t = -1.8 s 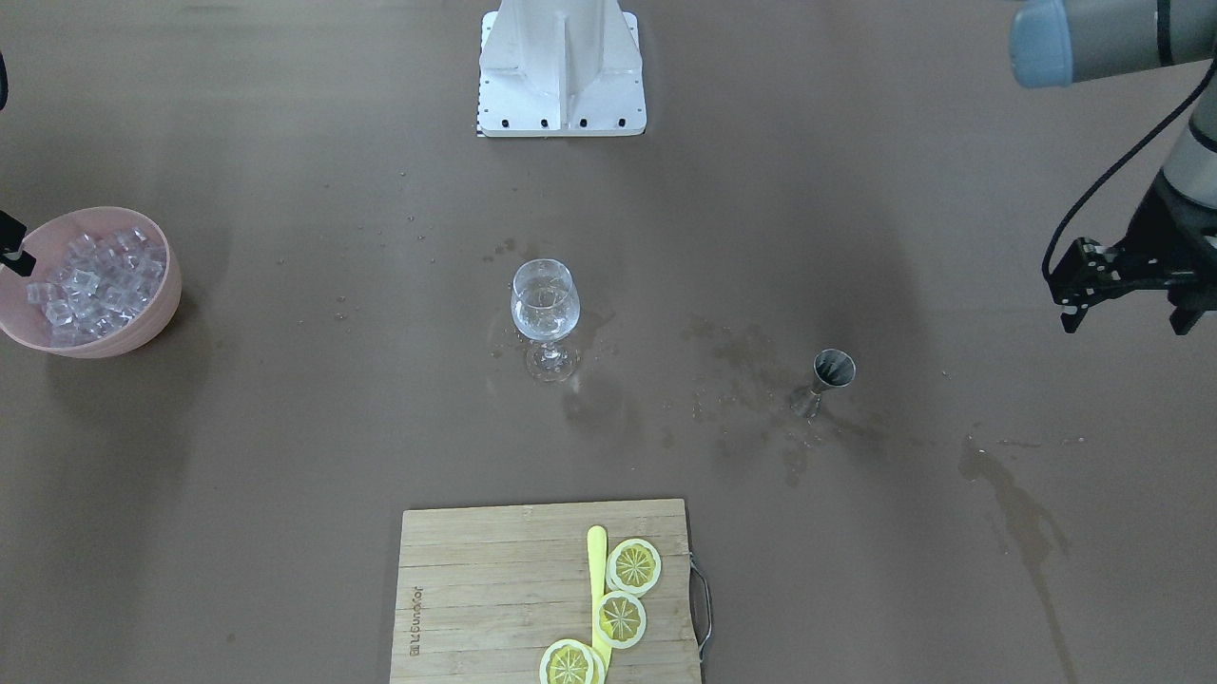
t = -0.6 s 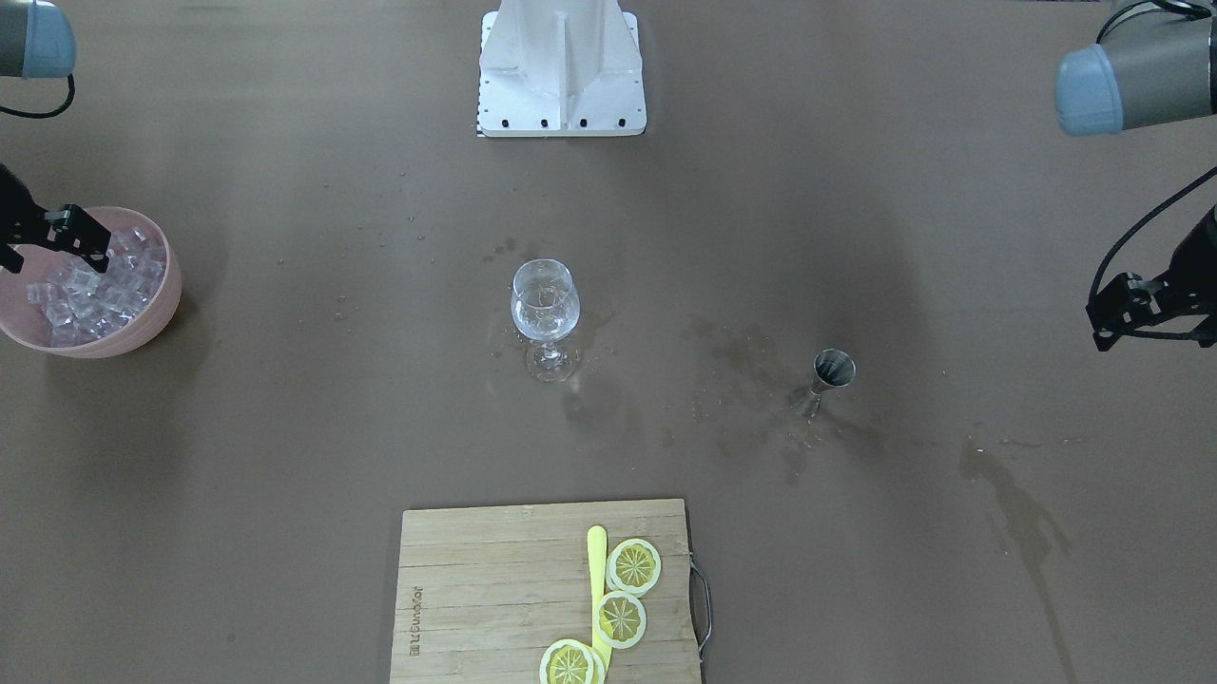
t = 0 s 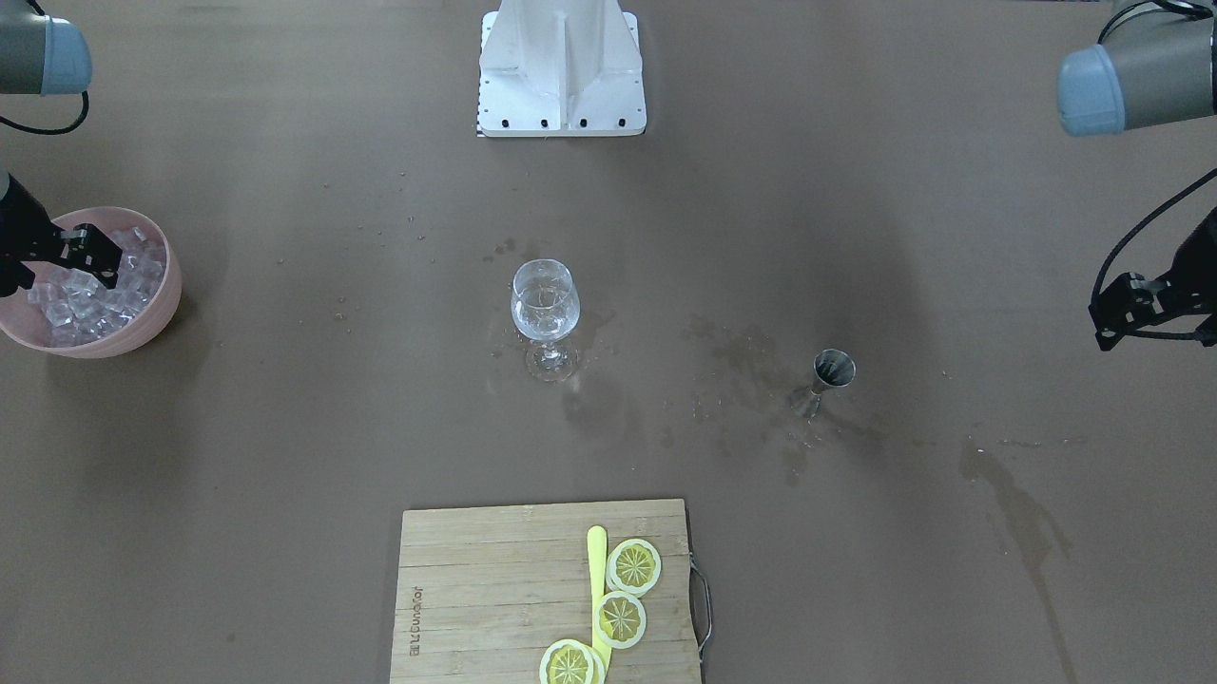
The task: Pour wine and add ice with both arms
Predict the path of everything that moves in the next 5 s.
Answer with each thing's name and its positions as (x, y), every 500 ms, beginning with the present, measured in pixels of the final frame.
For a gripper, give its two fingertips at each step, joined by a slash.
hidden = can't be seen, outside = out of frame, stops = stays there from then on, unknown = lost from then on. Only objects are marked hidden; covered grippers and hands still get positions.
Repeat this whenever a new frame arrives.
clear ice cube: (82, 285) (82, 285) (82, 285) (82, 285) (85, 281) (90, 276) (108, 269) (176, 257) (243, 244) (339, 247) (444, 255)
robot's left gripper: (1196, 339)/(1102, 342) (1199, 339)/(1105, 343) (1204, 341)/(1111, 345) (1207, 342)/(1113, 347) (1208, 342)/(1113, 347) (1208, 342)/(1113, 347) outside/(1126, 347) outside/(1212, 356) outside outside outside
robot's right gripper: (113, 285)/(37, 284) (114, 288)/(45, 288) (113, 286)/(54, 286) (113, 283)/(55, 284) (105, 284)/(72, 285) (109, 280)/(87, 281) (112, 262)/(90, 265) (136, 260)/(112, 267) (250, 243)/(226, 250) (392, 237)/(368, 243) (516, 265)/(494, 272)

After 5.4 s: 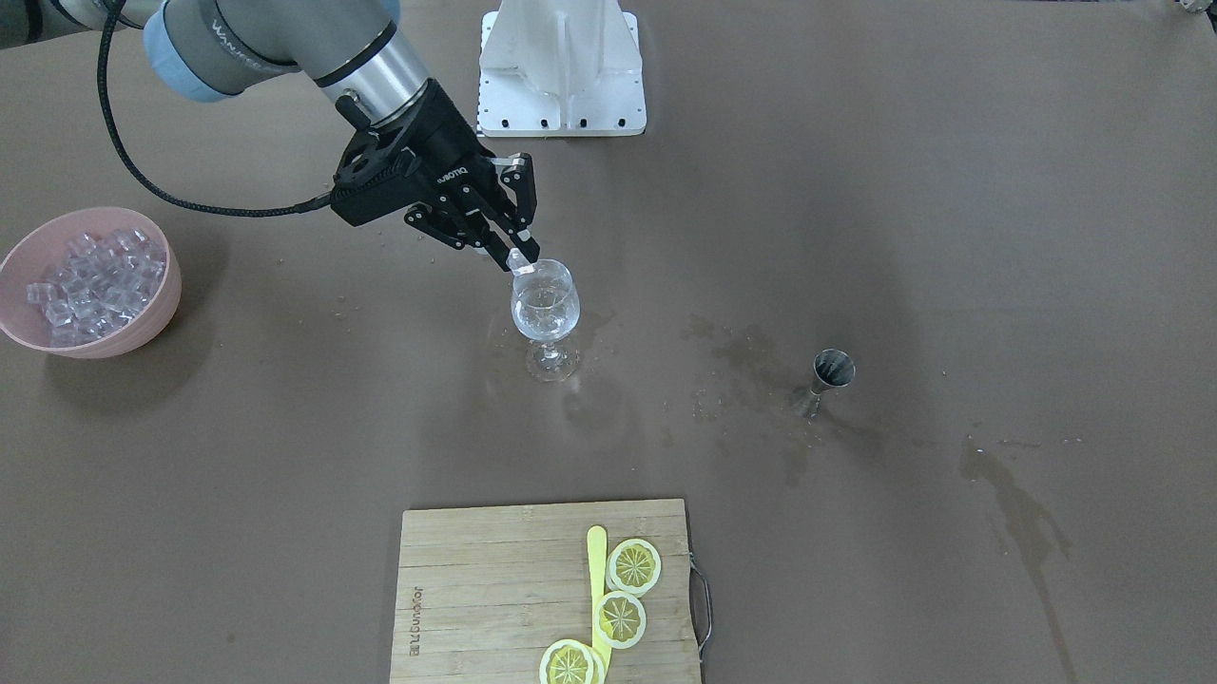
clear ice cube: (521, 260) (529, 275) (537, 289) (545, 304) stops
robot's right gripper: (534, 262)/(514, 269) (543, 254)/(523, 261) (557, 245)/(511, 261) (547, 244)/(476, 267) (395, 280)/(319, 296) (190, 297)/(101, 315) outside outside outside outside outside

